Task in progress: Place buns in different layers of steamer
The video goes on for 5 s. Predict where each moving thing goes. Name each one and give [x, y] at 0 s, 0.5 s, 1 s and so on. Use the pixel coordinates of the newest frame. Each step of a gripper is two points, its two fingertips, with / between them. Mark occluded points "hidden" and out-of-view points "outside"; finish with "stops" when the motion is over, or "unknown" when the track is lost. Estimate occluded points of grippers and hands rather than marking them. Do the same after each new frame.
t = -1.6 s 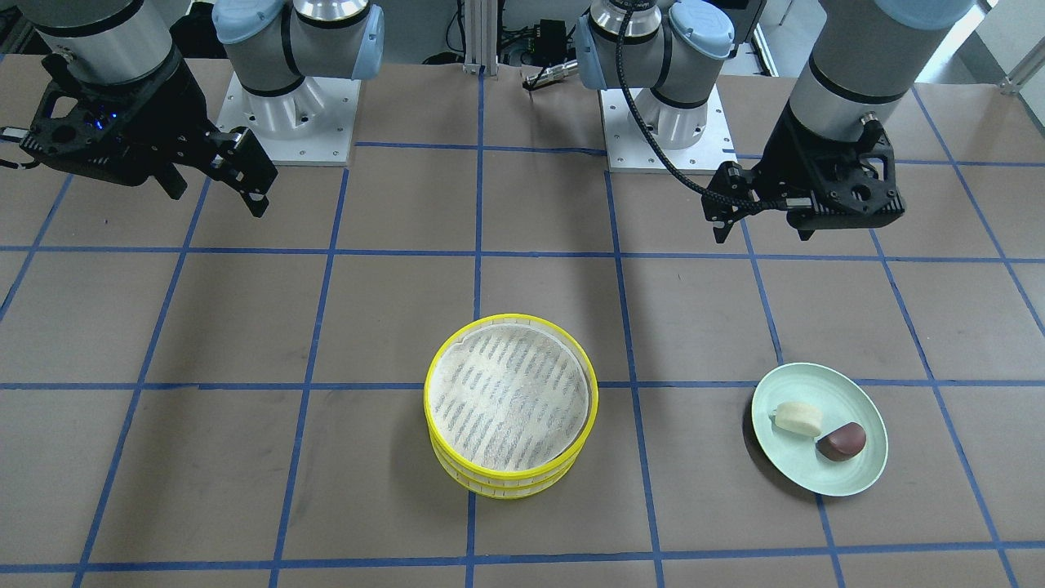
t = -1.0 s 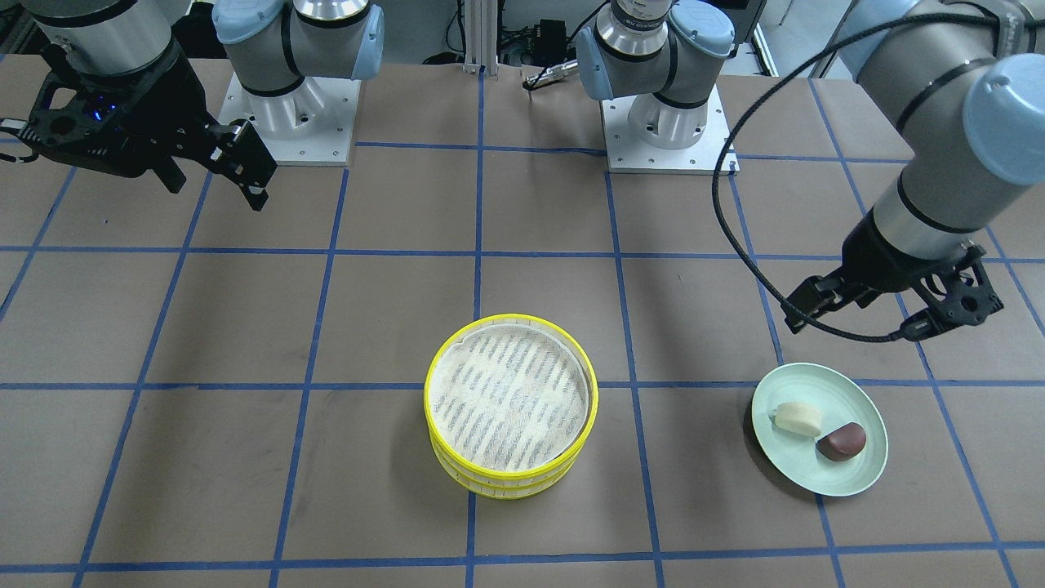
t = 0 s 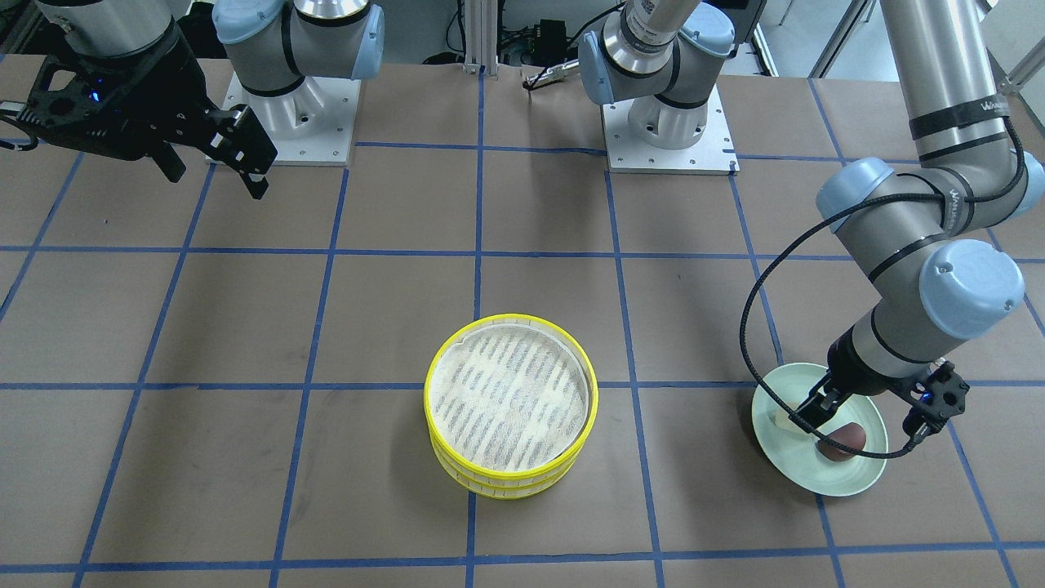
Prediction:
white bun: [797, 418] [797, 418] [797, 418] [797, 418] [797, 418] [807, 404] [819, 385] [792, 379] [765, 372] [754, 368] [754, 367]
robot's left gripper: [831, 378]/[796, 420] [828, 383]/[794, 425] [824, 388]/[793, 428] [819, 391]/[788, 430] [807, 403]/[794, 421] [815, 402]/[812, 406] [815, 379]/[812, 383] [758, 373]/[755, 377] [738, 362]/[734, 365] stops
robot's right gripper: [260, 196]/[182, 179] [261, 195]/[184, 178] [262, 194]/[185, 177] [263, 193]/[186, 176] [264, 193]/[187, 176] [264, 194]/[186, 177] [262, 194]/[185, 177] [264, 209]/[188, 190] [384, 310]/[312, 288] [448, 372]/[384, 353] [451, 384]/[409, 372]

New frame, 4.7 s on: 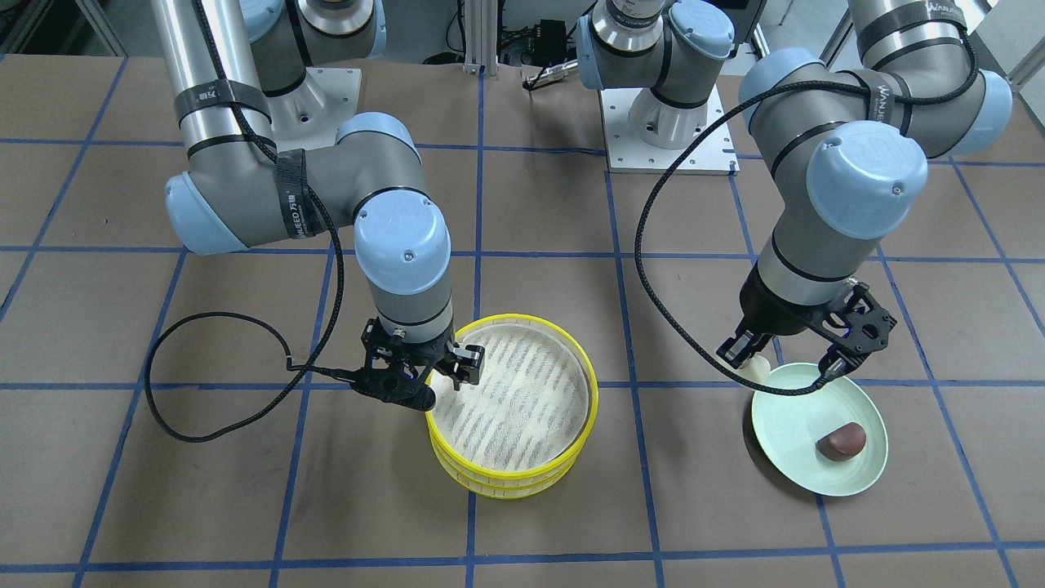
white bun: [754, 367] [754, 367] [753, 366] [729, 369] [685, 377] [606, 394] hidden hidden hidden [526, 366] [526, 366]
yellow-rimmed steamer layer: [509, 400] [508, 391] [507, 381] [433, 351] [354, 320] [322, 304] [322, 304] [322, 304] [322, 304] [324, 305] [370, 329]
robot's left gripper: [739, 358]/[736, 362] [740, 359]/[736, 362] [739, 358]/[736, 362] [732, 360]/[728, 363] [680, 361]/[677, 365] [597, 379]/[593, 382] [533, 397]/[528, 399] [531, 401]/[513, 411] [550, 389]/[499, 416] [617, 384]/[557, 407] [728, 379]/[666, 397]
robot's right gripper: [456, 384]/[397, 367] [446, 381]/[415, 373] [429, 366]/[423, 365] [373, 334]/[367, 332] [256, 294]/[249, 292] [236, 282]/[229, 280] [235, 281]/[228, 280] [234, 281]/[227, 279] [234, 281]/[227, 279] [236, 282]/[229, 280] [274, 297]/[267, 296]

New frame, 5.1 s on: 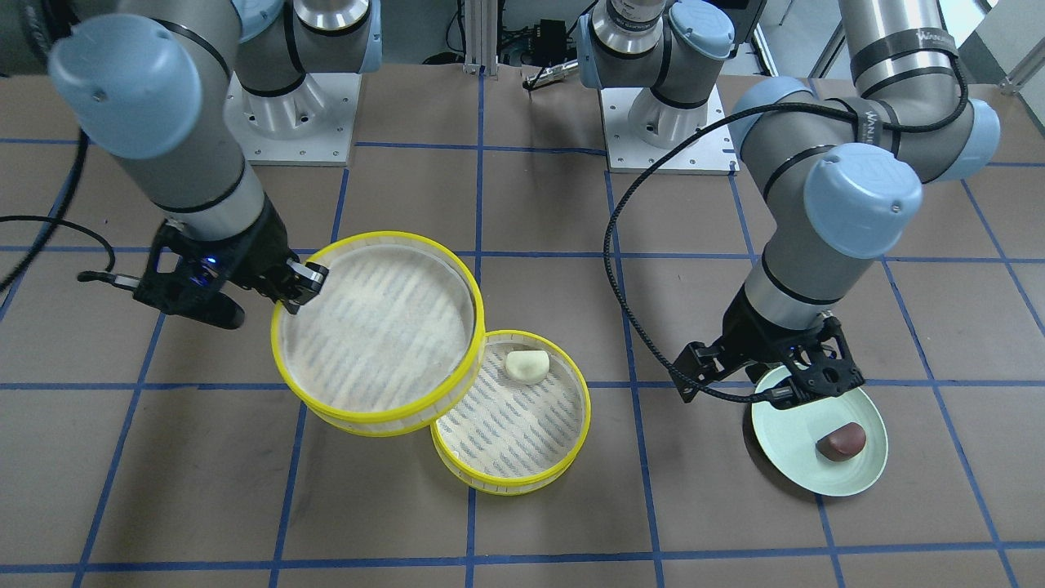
dark brown bun: [843, 441] [843, 441] [843, 441] [843, 441] [843, 441] [843, 441] [843, 441] [842, 440] [841, 435] [840, 430] [774, 407]
yellow-rimmed steamer layer: [379, 333] [492, 379] [517, 392] stops
robot's left gripper: [747, 378]/[686, 396] [837, 371]/[778, 389] [871, 364]/[823, 389] [872, 384]/[830, 413] [869, 401]/[830, 431] [866, 415]/[833, 441] [862, 420]/[832, 444] [856, 422]/[830, 443] [849, 430]/[838, 438] [846, 425]/[841, 429] [785, 395]/[780, 399]
robot's right gripper: [297, 307]/[291, 306] [425, 361]/[419, 360] [438, 372]/[433, 371] [429, 371]/[423, 370] [431, 378]/[425, 377] [432, 379]/[426, 378] [433, 380]/[427, 378] [439, 380]/[424, 376] [457, 377]/[395, 362] [362, 317]/[289, 296] [264, 180]/[185, 160]

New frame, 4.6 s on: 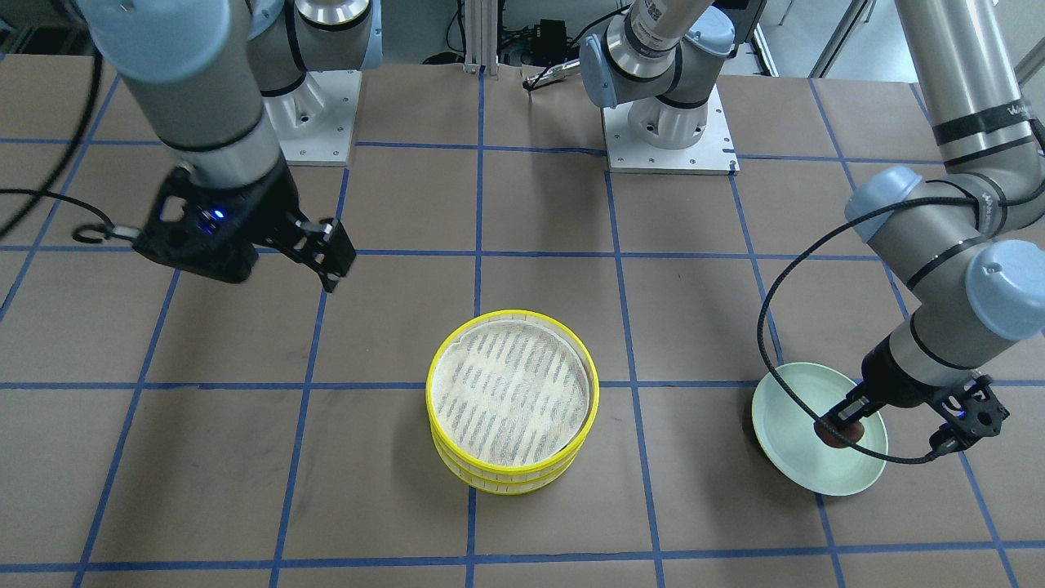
dark brown bun: [839, 430] [759, 402] [665, 396] [571, 390] [522, 390] [516, 396] stops
robot's left gripper: [841, 420]/[835, 424] [764, 389]/[758, 393] [650, 373]/[644, 377] [557, 365]/[551, 368] [521, 378]/[514, 381] [534, 374]/[501, 387] [610, 347]/[544, 365] [705, 285]/[633, 297] [723, 226]/[650, 237] [723, 195]/[650, 205] [728, 192]/[654, 203]
robot's right gripper: [332, 288]/[256, 267] [263, 171]/[183, 152] stops

